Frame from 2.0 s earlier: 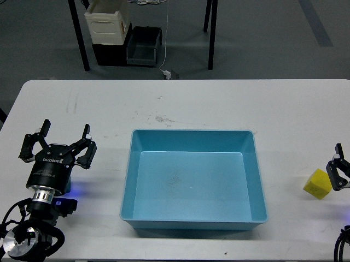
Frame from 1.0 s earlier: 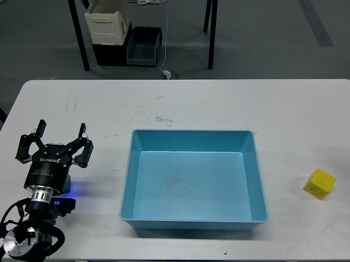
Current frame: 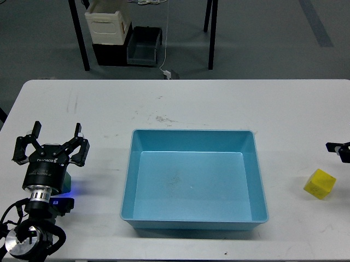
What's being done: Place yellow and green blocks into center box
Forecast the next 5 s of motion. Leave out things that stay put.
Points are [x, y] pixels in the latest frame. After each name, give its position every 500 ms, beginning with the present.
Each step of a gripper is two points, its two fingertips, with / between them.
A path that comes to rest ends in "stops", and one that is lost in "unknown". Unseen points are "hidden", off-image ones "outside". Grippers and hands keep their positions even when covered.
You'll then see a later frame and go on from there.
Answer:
yellow block: [319, 184] [319, 184] [319, 184] [319, 184] [319, 184] [318, 186] [307, 91] [221, 131] [207, 165] [204, 180] [205, 180]
left gripper: [38, 122]/[79, 124] [37, 124]/[77, 125] [35, 125]/[76, 125] [35, 126]/[75, 127] [34, 127]/[74, 128] [34, 128]/[74, 128] [29, 126]/[70, 126] [20, 121]/[61, 120] [6, 111]/[49, 108] [0, 82]/[24, 78] [9, 46]/[12, 44]
right gripper: [327, 147]/[349, 124] [321, 171]/[340, 145] [317, 185]/[335, 159] [313, 191]/[331, 166] [308, 198]/[326, 174] [307, 193]/[322, 175] [294, 99]/[313, 79] [213, 143]/[223, 118] [202, 176]/[209, 154] [189, 163]/[197, 137] [184, 112]/[199, 85]

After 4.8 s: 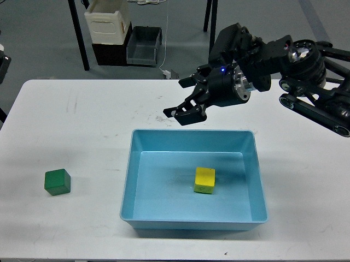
green block: [57, 182] [57, 182] [57, 182] [57, 182] [57, 182] [57, 182] [57, 181] [54, 179] [74, 131] [136, 113] [170, 146]
left gripper: [0, 36]/[0, 31] [31, 68]/[37, 72] [61, 100]/[74, 114] [83, 143]/[99, 169] [74, 153]/[88, 177] [65, 163]/[77, 185] [58, 168]/[69, 188] [52, 168]/[61, 186] [69, 120]/[78, 138] [131, 101]/[137, 121] [169, 133]/[173, 155]
right gripper: [165, 112]/[180, 83] [226, 109]/[242, 89] [288, 106]/[304, 95] [341, 109]/[349, 105] [342, 113]/[349, 109] [343, 117]/[349, 113] [343, 120]/[349, 115] [344, 120]/[349, 115] [345, 120]/[349, 116] [345, 123]/[349, 119] [343, 124]/[349, 119]

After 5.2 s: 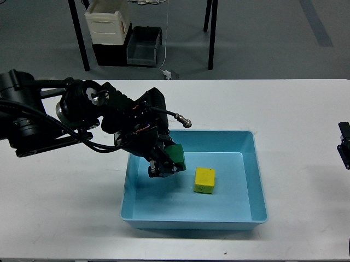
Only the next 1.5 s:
green block: [173, 158] [172, 167] stops
left gripper: [174, 146]/[177, 168] [176, 152]/[180, 180] [222, 101]/[228, 102] [95, 1]/[144, 19]
right gripper: [343, 123]/[349, 119] [341, 122]/[349, 118] [325, 110]/[349, 104] [313, 109]/[349, 102]

